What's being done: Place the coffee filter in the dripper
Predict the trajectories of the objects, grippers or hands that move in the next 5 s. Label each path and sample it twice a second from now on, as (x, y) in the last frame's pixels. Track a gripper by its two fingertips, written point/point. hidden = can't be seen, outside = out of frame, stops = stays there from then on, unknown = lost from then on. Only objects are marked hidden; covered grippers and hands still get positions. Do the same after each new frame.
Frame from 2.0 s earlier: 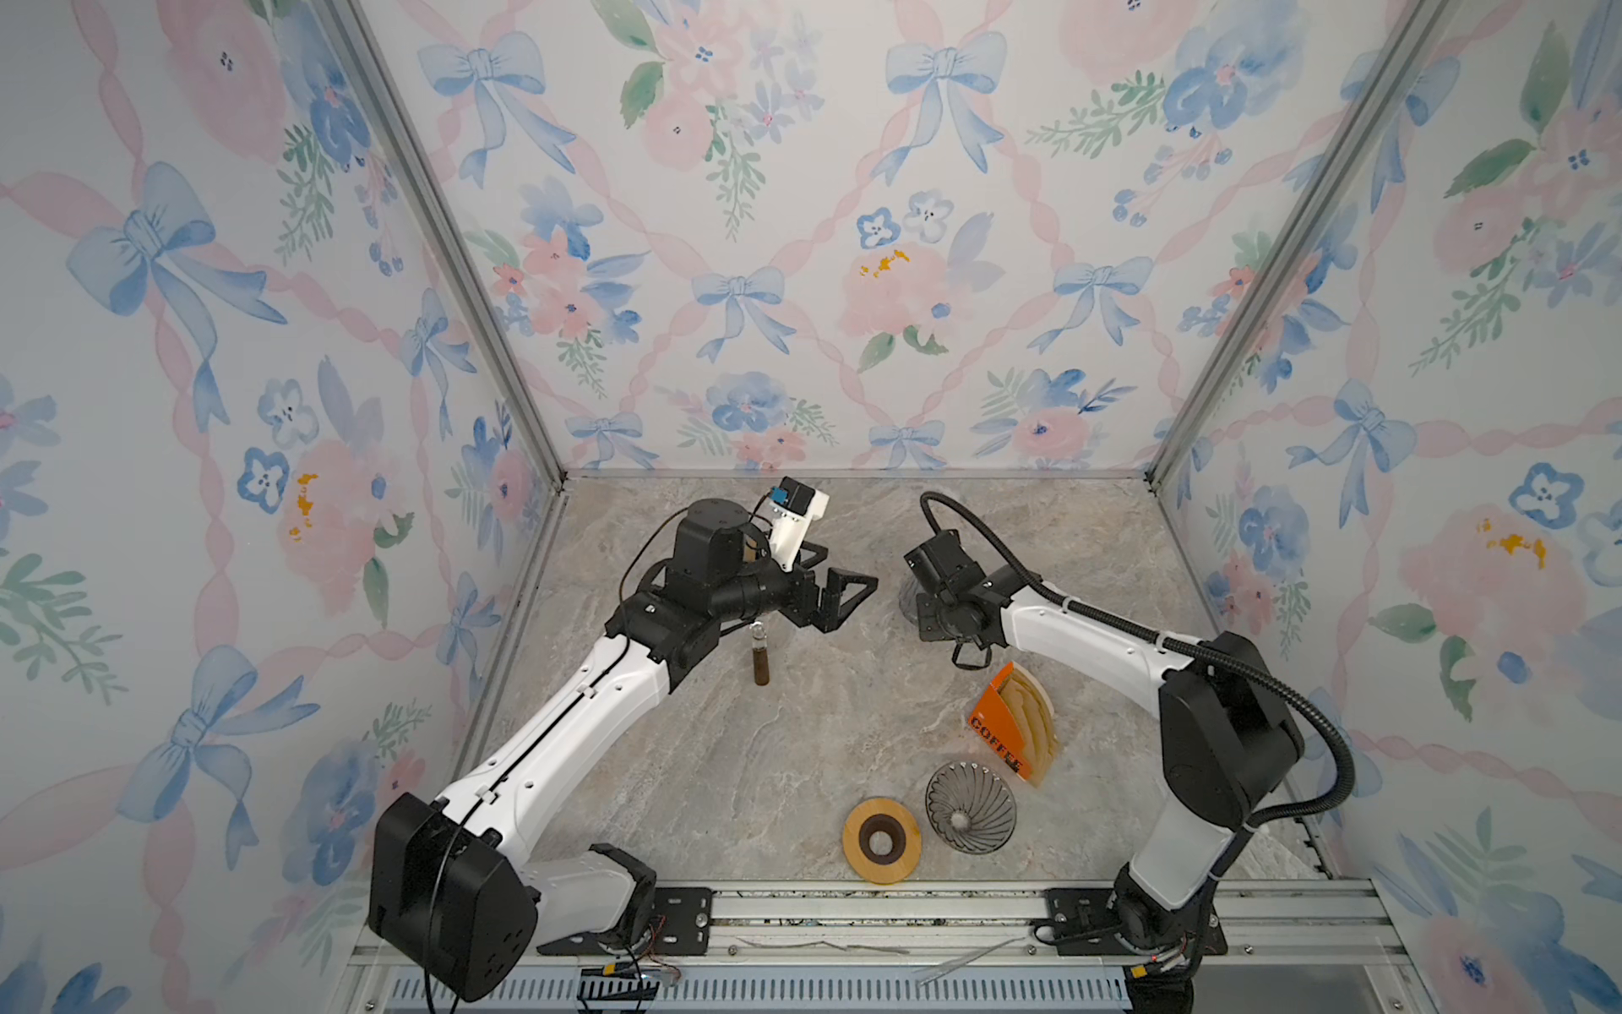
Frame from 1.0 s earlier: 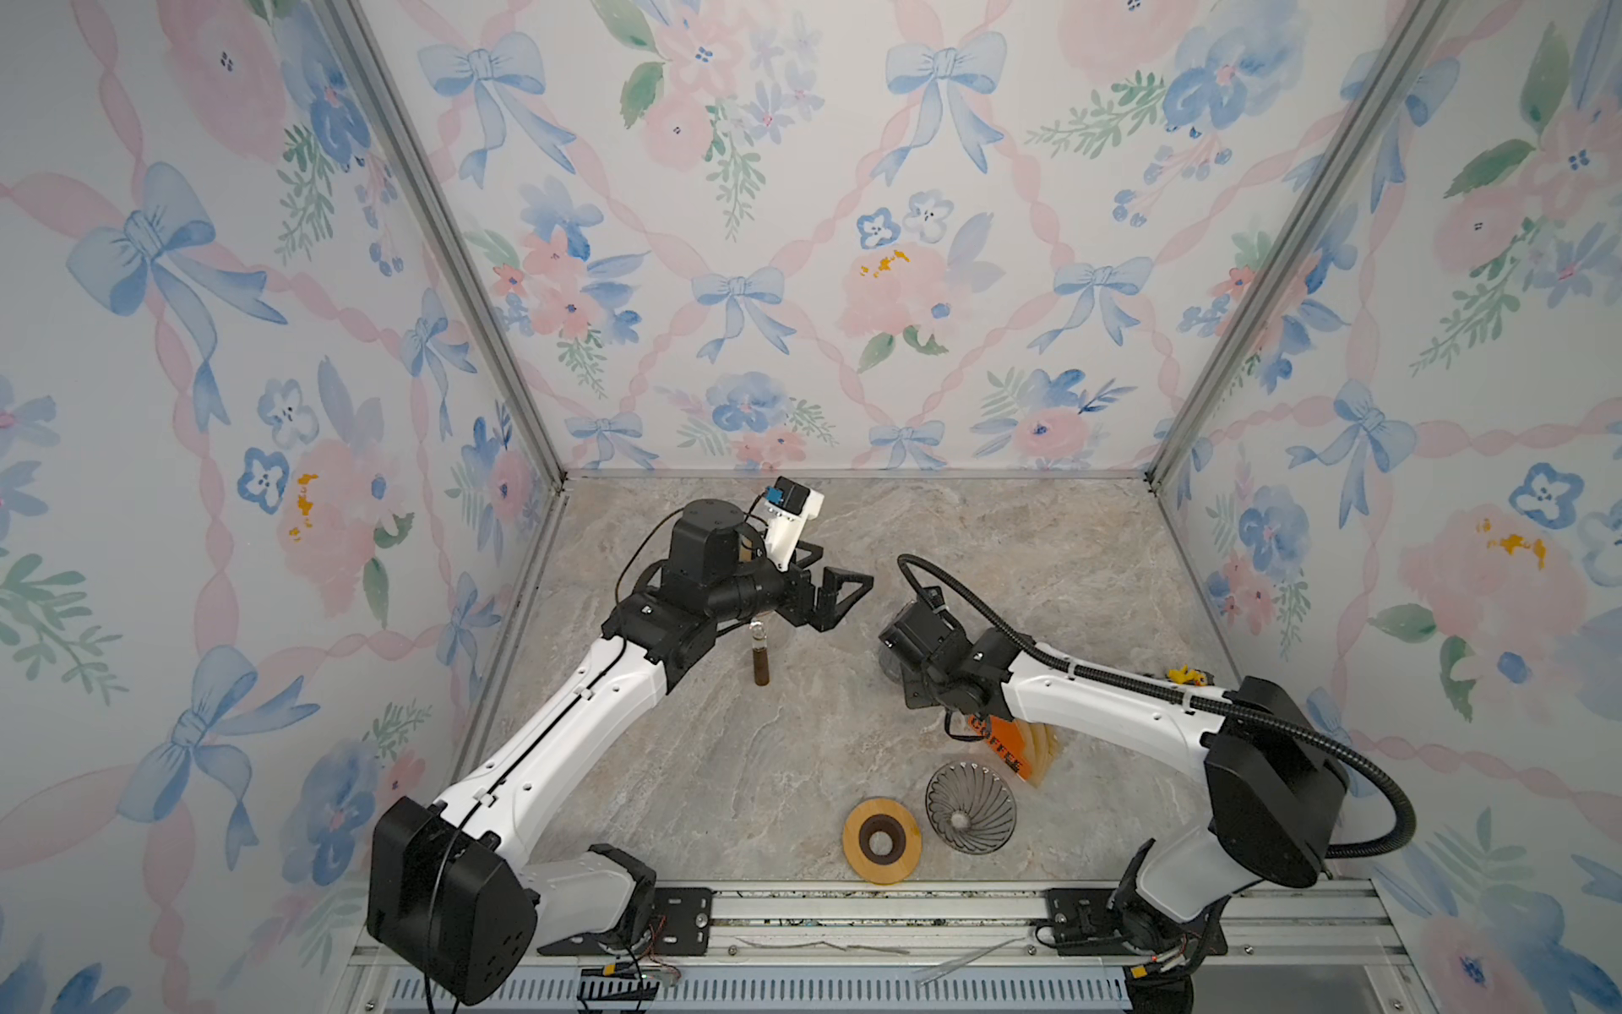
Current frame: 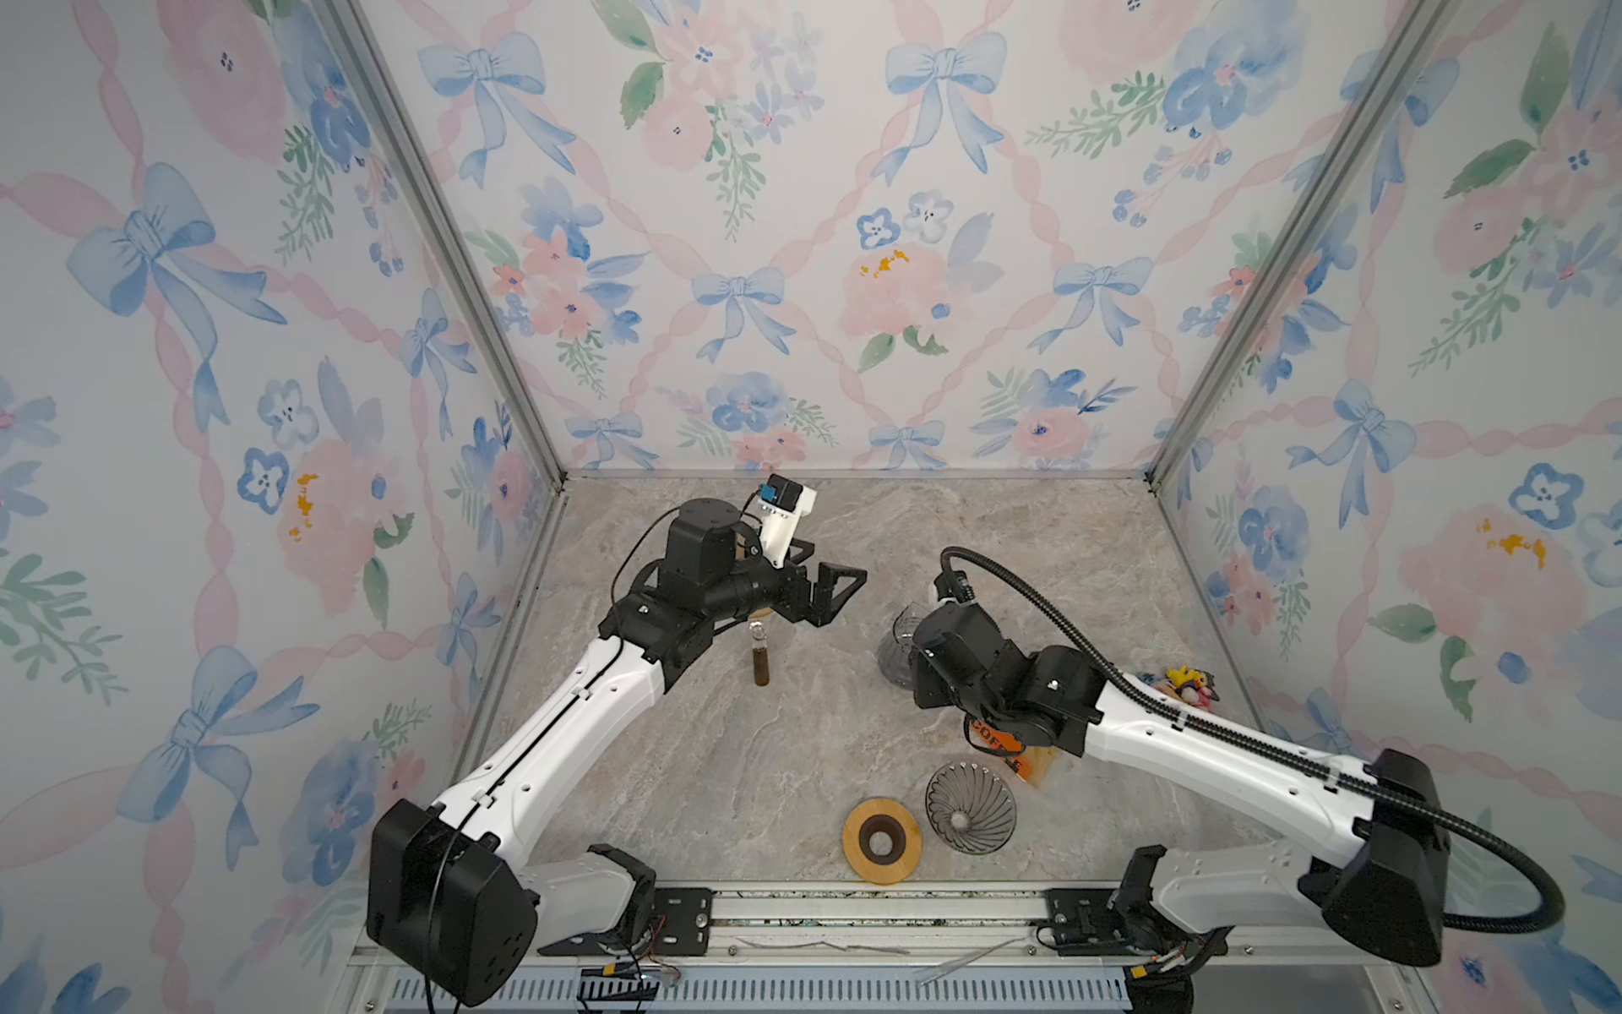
wooden dripper holder ring: (882, 839) (882, 839) (882, 839) (882, 839) (882, 839) (882, 839) (882, 837) (886, 813) (894, 776) (916, 695) (931, 639)
robot's left gripper: (816, 550)/(865, 576) (795, 650)/(847, 664) (785, 773)/(837, 776) (805, 803)/(851, 804) (824, 824)/(862, 822) (851, 836)/(873, 834) (870, 828)/(878, 827) (867, 815)/(873, 814) (871, 767)/(877, 766) (897, 693)/(901, 691) (911, 643)/(915, 639)
robot's right gripper: (909, 659)/(941, 655) (894, 736)/(911, 729) (888, 821)/(891, 819) (913, 837)/(915, 836) (917, 847)/(919, 846) (918, 850)/(920, 849) (919, 851)/(920, 850) (891, 808)/(893, 807) (929, 718)/(954, 711) (996, 674)/(1060, 666) (994, 681)/(1058, 669)

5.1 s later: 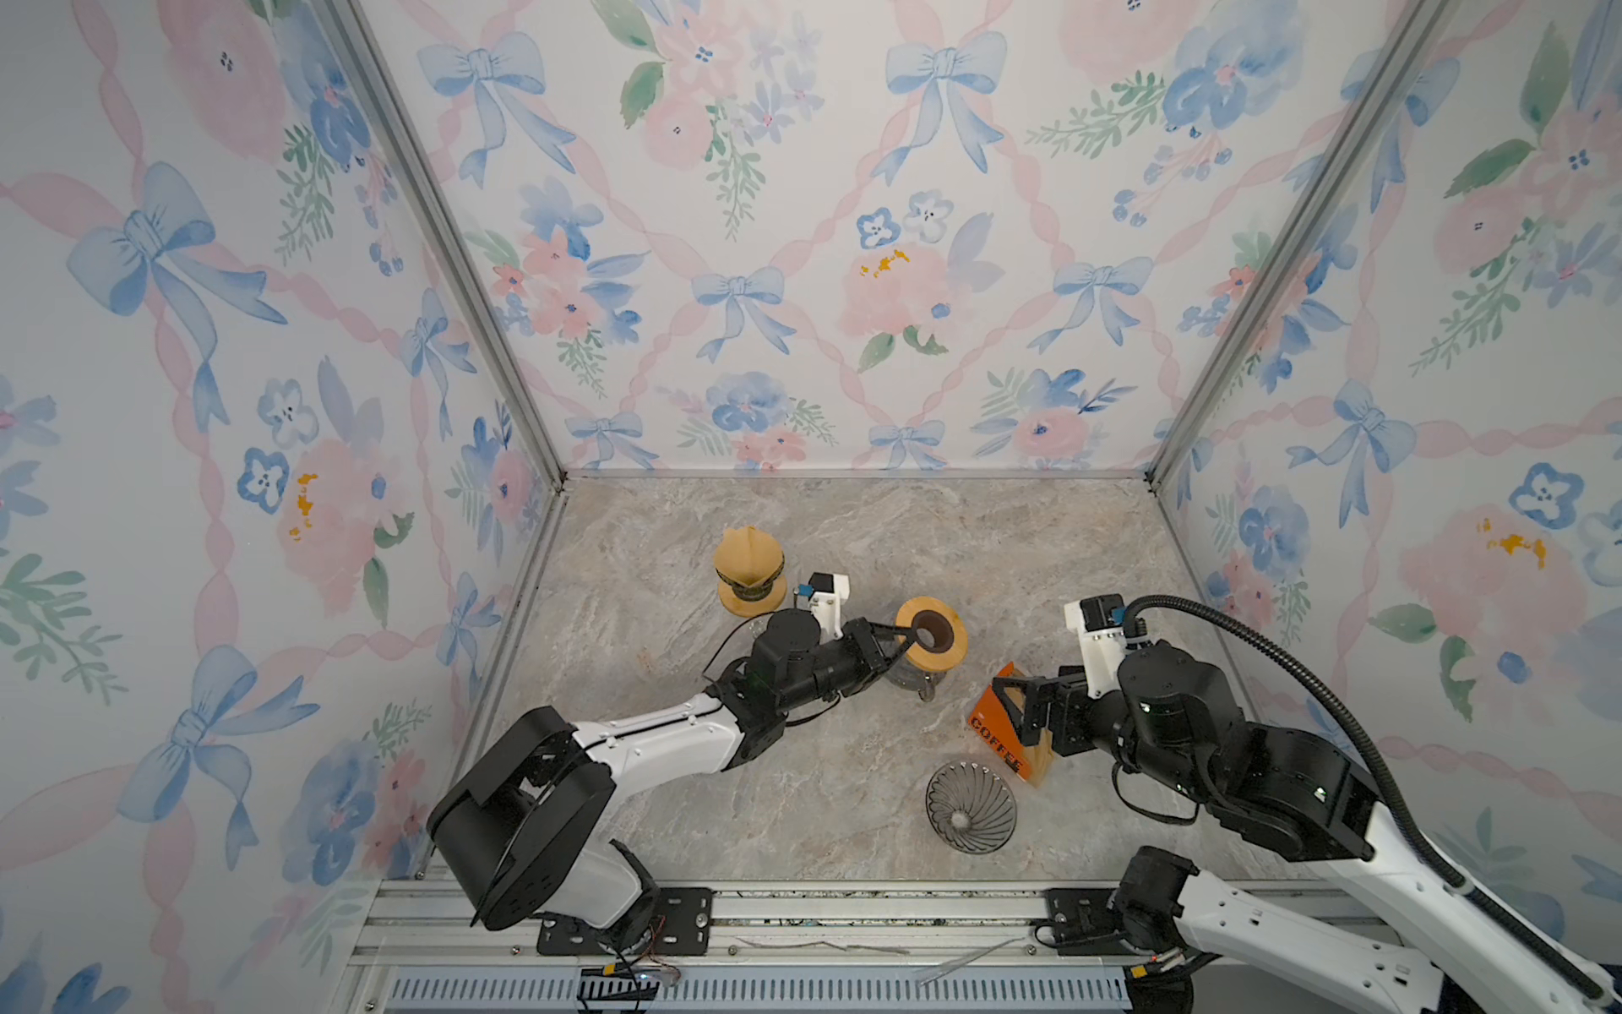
robot's left gripper: (911, 638)/(915, 635) (921, 629)/(925, 625) (918, 631)/(923, 627) (912, 630)/(918, 623) (902, 627)/(911, 615) (880, 632)/(892, 621) (878, 627)/(896, 620) (893, 582)/(949, 607) (897, 559)/(943, 595) (882, 564)/(929, 606) (882, 566)/(933, 613)
robot's right gripper: (993, 683)/(1057, 671) (993, 690)/(1058, 679) (999, 693)/(1063, 684) (1006, 700)/(1070, 692) (1006, 701)/(1071, 693) (1001, 700)/(1066, 692) (986, 694)/(1051, 686) (983, 672)/(1049, 673) (975, 665)/(1043, 673) (965, 652)/(1022, 662) (960, 627)/(1005, 637)

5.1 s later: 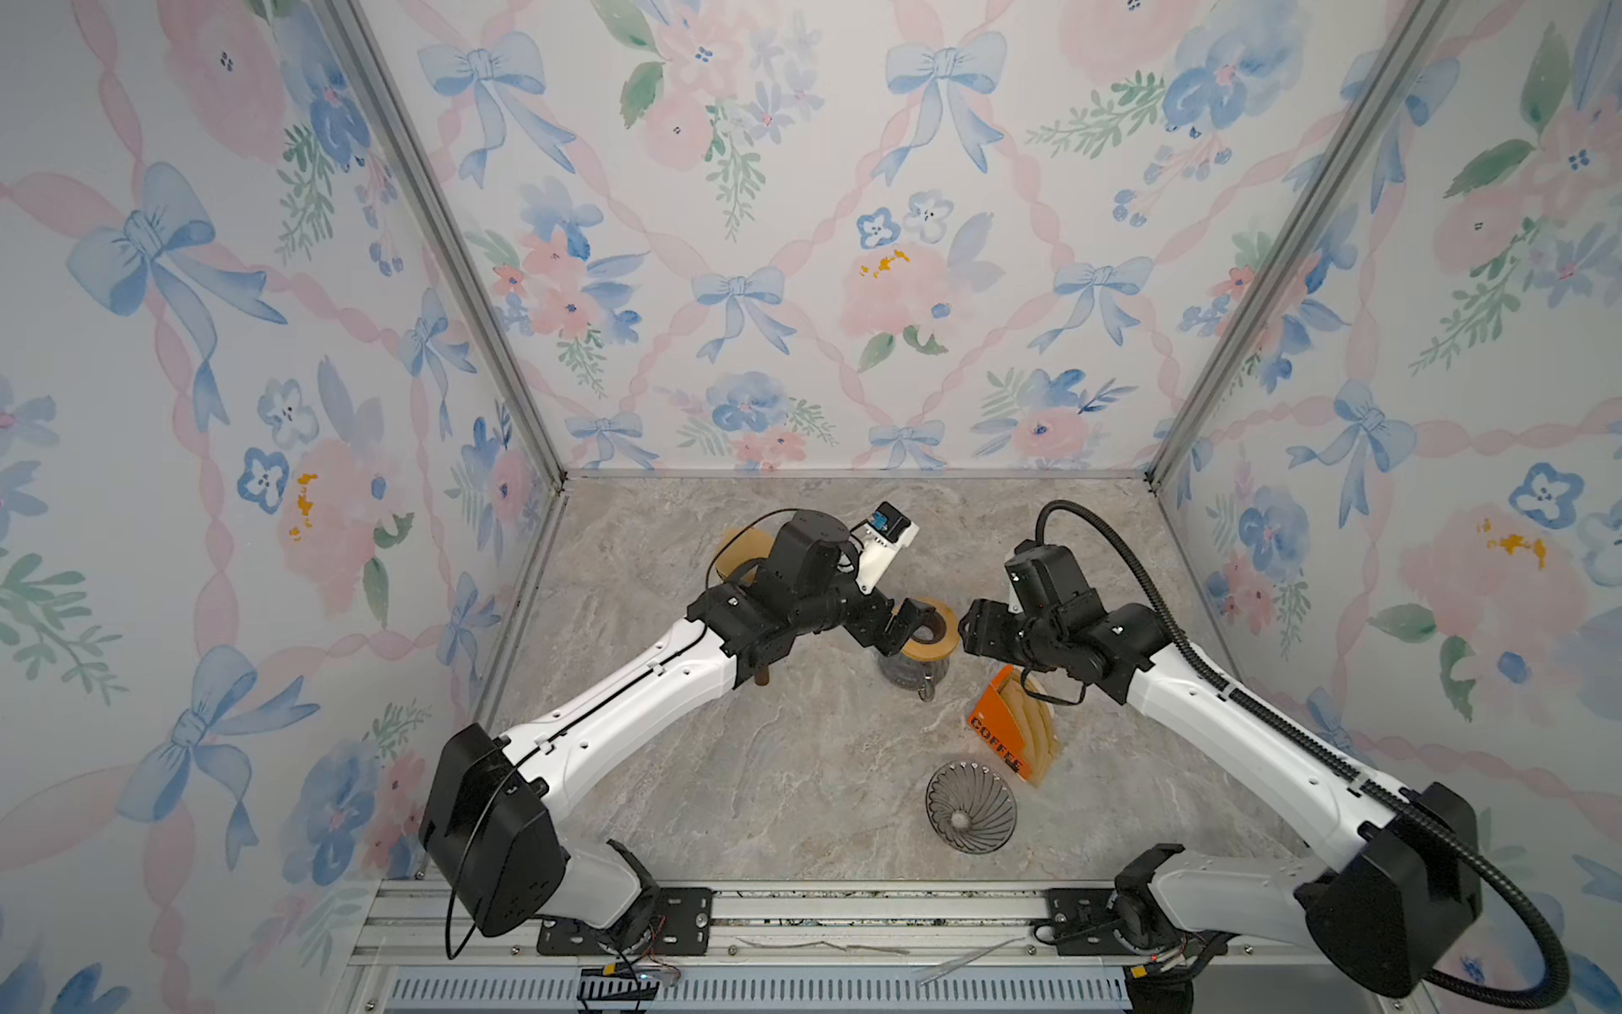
robot's left gripper: (881, 565)/(932, 612) (876, 562)/(928, 607) (875, 562)/(927, 607) (874, 560)/(927, 606) (874, 560)/(927, 606) (875, 561)/(927, 606) (875, 561)/(927, 606) (875, 560)/(927, 606) (875, 560)/(927, 606) (881, 567)/(931, 617) (881, 613)/(920, 671)
robot's right gripper: (961, 626)/(1003, 636) (944, 624)/(977, 633) (940, 622)/(966, 629) (940, 622)/(961, 628) (945, 624)/(966, 631) (942, 623)/(959, 628) (944, 623)/(965, 629) (938, 627)/(956, 631) (938, 627)/(955, 631) (940, 650)/(961, 652) (943, 706)/(970, 701)

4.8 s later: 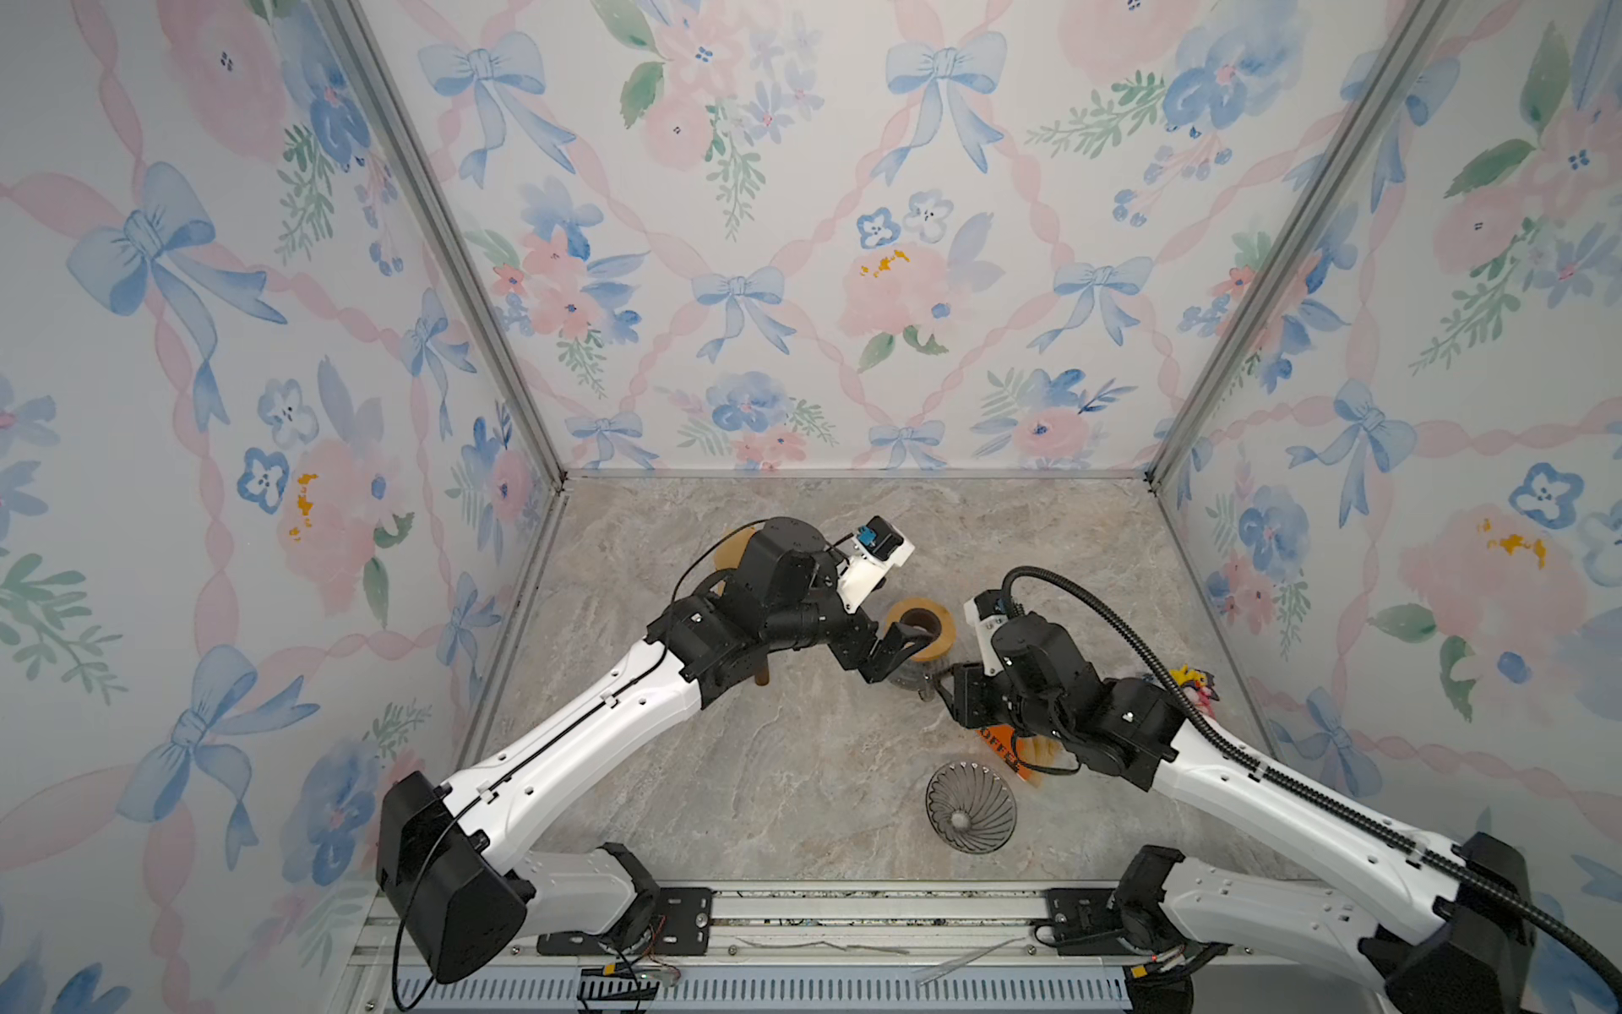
ribbed glass dripper cone: (971, 806) (971, 806) (971, 806) (971, 806) (971, 806) (971, 806) (969, 806) (970, 788) (955, 722) (941, 655) (934, 613)
robot's left gripper: (885, 585)/(930, 640) (873, 647)/(909, 706) (878, 652)/(915, 714) (878, 652)/(915, 714) (878, 651)/(915, 714) (878, 652)/(915, 714) (878, 651)/(915, 714) (876, 648)/(913, 713) (866, 635)/(906, 701) (851, 622)/(895, 686) (846, 618)/(892, 681)
robot's right gripper: (932, 681)/(957, 678) (979, 730)/(1008, 729) (993, 782)/(1025, 784) (988, 807)/(1015, 809) (983, 808)/(1003, 810) (984, 808)/(997, 808) (988, 808)/(996, 808) (992, 791)/(997, 792) (983, 722)/(988, 723) (960, 656)/(963, 657) (964, 616)/(967, 617)

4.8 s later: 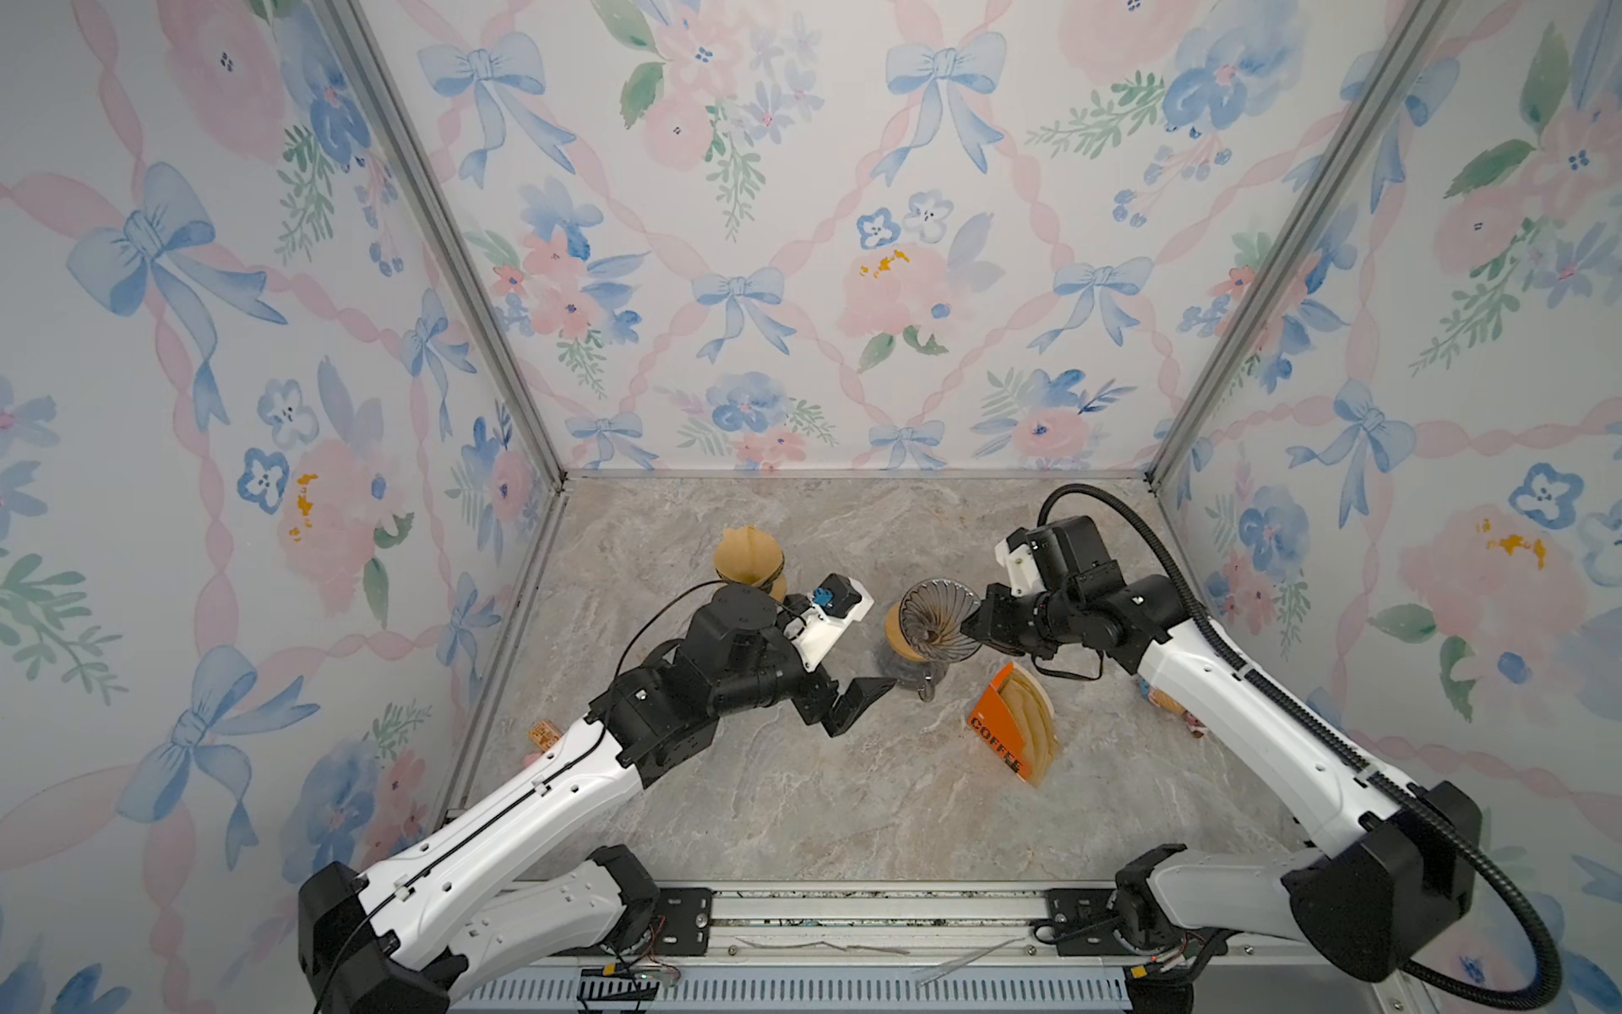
robot's right gripper: (963, 627)/(967, 629) (953, 607)/(956, 609) (949, 608)/(952, 610) (947, 614)/(950, 616) (948, 612)/(957, 617) (946, 604)/(968, 615) (948, 585)/(982, 591) (938, 623)/(969, 621) (921, 603)/(942, 600) (910, 592)/(926, 590) (913, 590)/(927, 589)

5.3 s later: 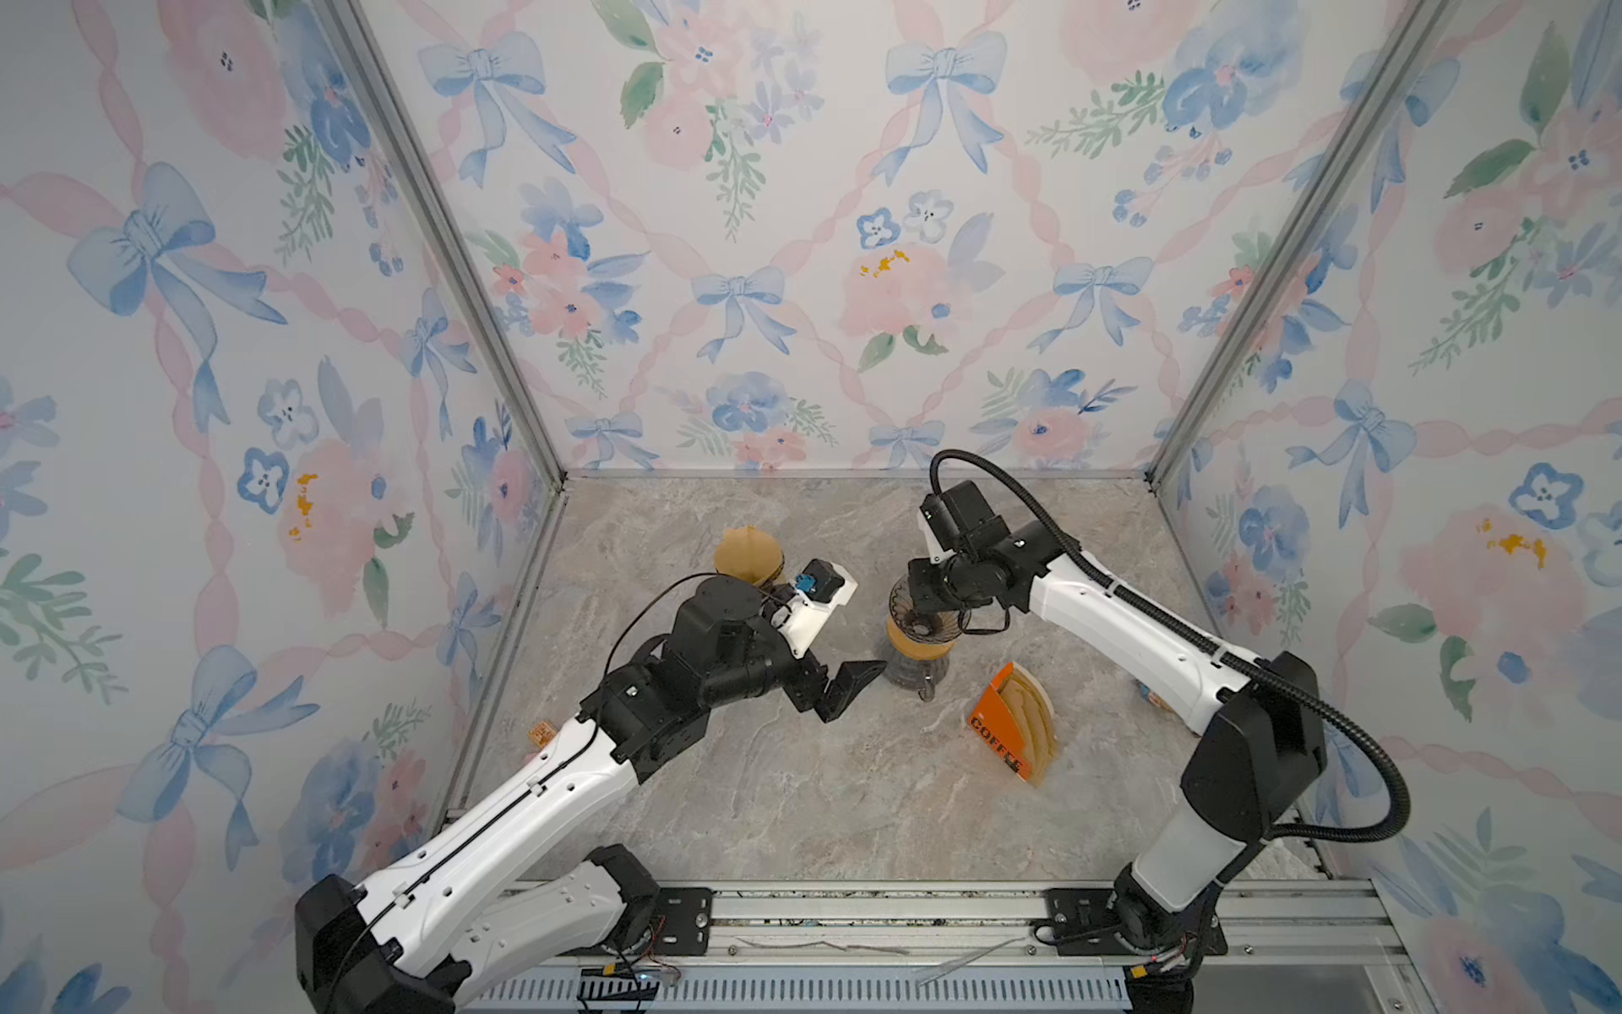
robot's left gripper: (836, 606)/(883, 665) (855, 583)/(908, 628) (888, 563)/(938, 585) (892, 559)/(928, 572) (885, 572)/(907, 579) stops
robot's right gripper: (914, 591)/(930, 590) (963, 582)/(984, 584) (976, 594)/(992, 599) (967, 603)/(980, 608) (962, 605)/(970, 609) stops

